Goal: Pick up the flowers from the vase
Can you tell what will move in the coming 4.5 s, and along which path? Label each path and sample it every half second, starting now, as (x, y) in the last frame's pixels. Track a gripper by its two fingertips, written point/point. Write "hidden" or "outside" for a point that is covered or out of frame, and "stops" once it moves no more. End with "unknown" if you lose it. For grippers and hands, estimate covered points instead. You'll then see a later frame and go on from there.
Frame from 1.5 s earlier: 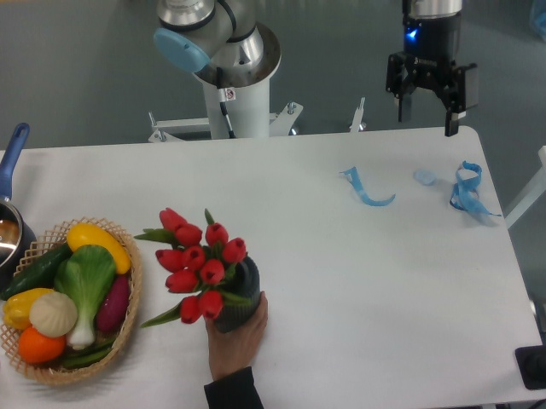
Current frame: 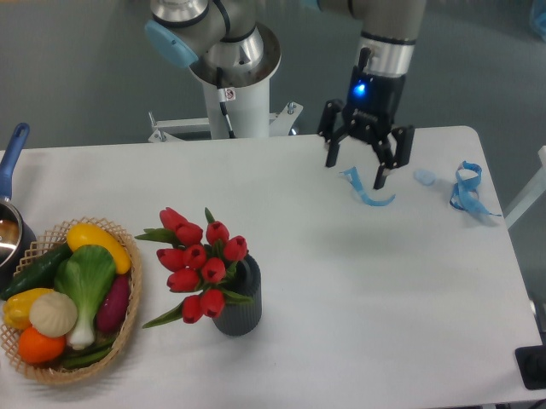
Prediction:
red tulip bouquet: (203, 268) (203, 268) (203, 268) (203, 268) (203, 268) (206, 266) (209, 264) (212, 262) (212, 229) (209, 184)
gripper: (372, 189)/(328, 168) (328, 219)/(284, 193) (272, 247)/(234, 215) (249, 266)/(215, 230) (242, 284)/(208, 246) (227, 285)/(203, 257) (224, 279)/(212, 266) (230, 273)/(217, 260) (229, 248)/(212, 235) (216, 205)/(197, 192)

